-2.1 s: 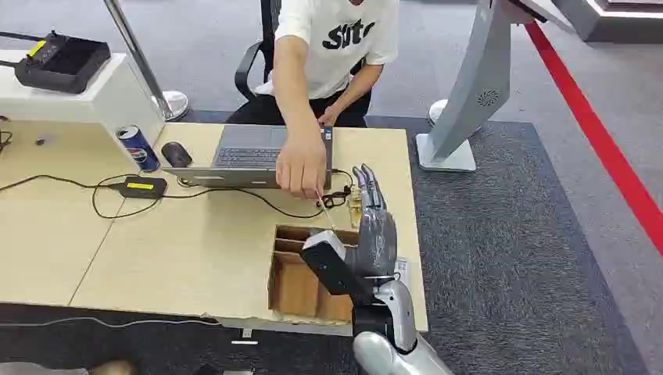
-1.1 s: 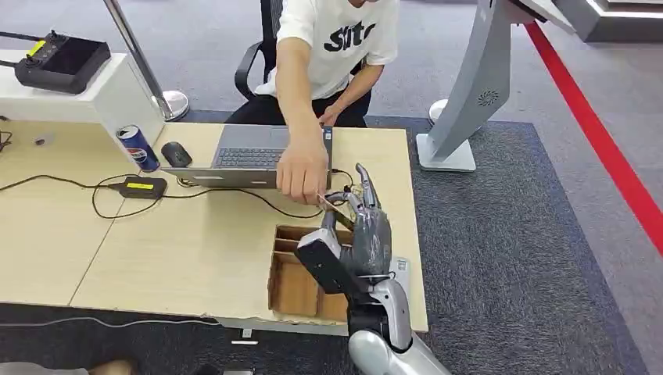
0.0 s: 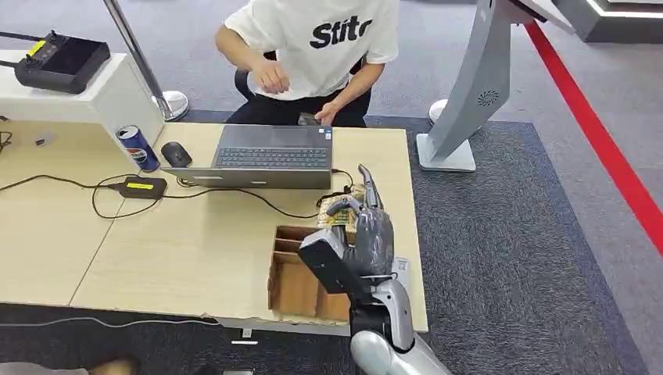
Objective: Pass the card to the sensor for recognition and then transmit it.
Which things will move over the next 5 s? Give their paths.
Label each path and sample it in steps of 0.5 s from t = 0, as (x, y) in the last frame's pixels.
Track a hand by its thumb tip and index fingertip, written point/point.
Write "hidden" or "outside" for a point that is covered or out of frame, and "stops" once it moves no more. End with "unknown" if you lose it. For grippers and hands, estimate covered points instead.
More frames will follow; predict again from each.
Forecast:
yellow printed card: (337, 212) (374, 237) (394, 251) (399, 262) (398, 275) (396, 283) (396, 288) (399, 291) (402, 293) stops
black smartphone: (311, 120) (310, 112) (318, 109) (326, 110) (326, 111) (326, 110) (327, 109) (352, 104) (385, 157) stops
robot hand: (337, 220)/(328, 212) (370, 244)/(362, 237) (388, 258)/(380, 251) (394, 269)/(385, 262) (393, 281)/(385, 274) (392, 289)/(384, 281) (392, 294)/(383, 286) (395, 296)/(386, 289) (398, 298)/(390, 291) stops
human hand on the left: (286, 83)/(281, 91) (266, 89)/(262, 98) (268, 99)/(265, 108) (272, 107)/(270, 116) (273, 108)/(271, 117) (273, 108)/(271, 118) (273, 108)/(271, 118) (272, 108)/(271, 119) (272, 108)/(269, 118) (272, 108)/(270, 119) (278, 114)/(274, 123)
human hand on the right: (316, 116)/(317, 124) (314, 108)/(315, 118) (324, 105)/(323, 115) (333, 106)/(331, 116) (331, 106)/(330, 116) (332, 106)/(331, 116) (335, 103)/(333, 115) (363, 97)/(341, 112) (387, 156)/(402, 161) (376, 129)/(392, 133) (315, 110)/(320, 119)

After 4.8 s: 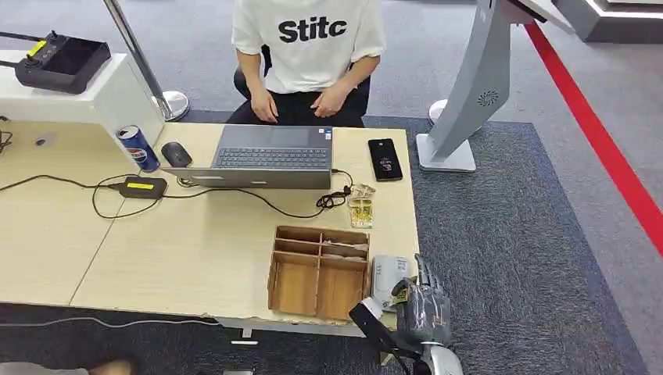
yellow printed card: (403, 294) (404, 294) (406, 279) (376, 241) (347, 204) (324, 189) (304, 179) (296, 178) (284, 168) (286, 81) (297, 100)
robot hand: (400, 299)/(393, 292) (401, 299)/(394, 292) (402, 286)/(394, 279) (373, 250)/(364, 242) (344, 213)/(334, 206) (321, 199)/(311, 192) (299, 190)/(289, 182) (294, 190)/(283, 182) (275, 194)/(284, 161) (263, 213)/(289, 144) (274, 224)/(297, 161)
human hand on the left: (277, 112)/(273, 121) (280, 116)/(276, 125) (284, 109)/(282, 117) (294, 105)/(290, 114) (304, 100)/(299, 110) (300, 132)/(291, 144) (292, 172)/(279, 186) (284, 170)/(271, 184) (272, 155)/(260, 163) (288, 78)/(284, 90) (292, 97)/(287, 107)
human hand on the right: (312, 106)/(317, 115) (319, 116)/(324, 125) (314, 115)/(320, 124) (314, 118)/(320, 126) (314, 121)/(320, 127) (314, 122)/(321, 128) (315, 122)/(321, 128) (314, 122)/(320, 128) (313, 121)/(320, 127) (309, 108)/(304, 116) (301, 101)/(303, 110)

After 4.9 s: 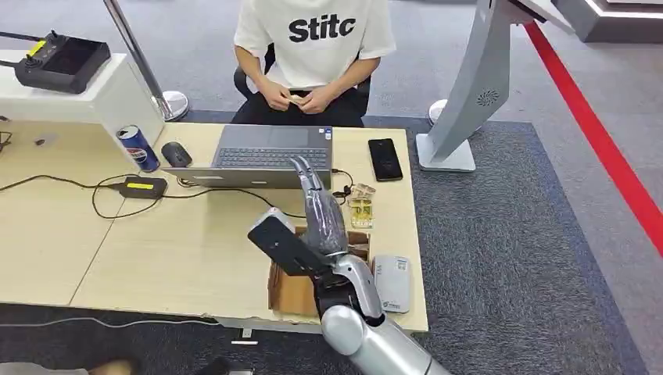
robot hand: (271, 221)/(290, 159) (284, 236)/(323, 173) (300, 231)/(342, 167) (321, 233)/(361, 167) (328, 237)/(361, 172) (327, 242)/(353, 180) (325, 249)/(347, 187) (324, 255)/(345, 193) (323, 257)/(343, 198) stops

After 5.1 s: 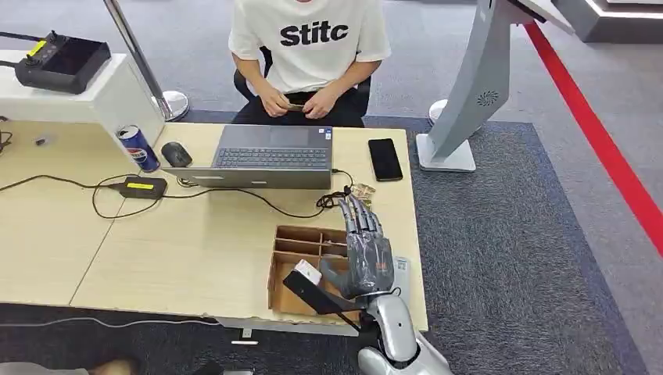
robot hand: (322, 260)/(341, 201) (322, 261)/(339, 202) (321, 262)/(338, 203) (322, 260)/(337, 204) (324, 256)/(337, 206) (324, 256)/(336, 207) (324, 256)/(337, 208) (325, 258)/(337, 209) (327, 260)/(337, 211) (329, 260)/(336, 218) (330, 258)/(334, 225)

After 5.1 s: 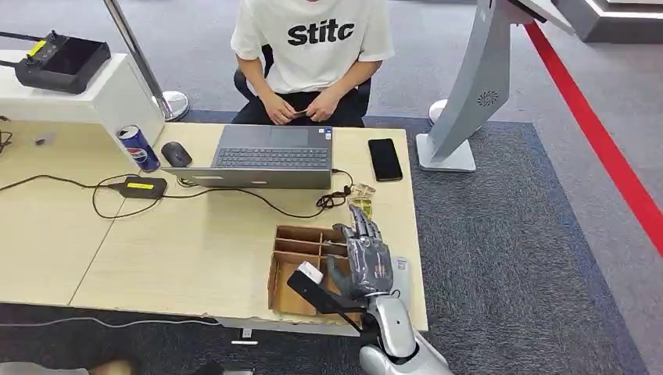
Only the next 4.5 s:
yellow printed card: (344, 246) (344, 246) (344, 246) (345, 246) (345, 246) (346, 244) (353, 230) (377, 207) (352, 184) (296, 184)
robot hand: (330, 257)/(334, 227) (330, 255)/(333, 229) (336, 253)/(336, 233) (341, 251)/(338, 238) (345, 250)/(341, 241) (347, 249)/(343, 240) (362, 229)/(353, 220) (389, 213)/(380, 199) (362, 191)/(352, 178) (307, 188)/(295, 177)
human hand on the left: (295, 112)/(290, 120) (294, 111)/(289, 119) (294, 111)/(289, 119) (294, 111)/(289, 119) (294, 111)/(289, 119) (301, 102)/(296, 110) (316, 91)/(313, 102) (327, 98)/(318, 110) (323, 120)/(312, 132) (297, 149)/(275, 155)

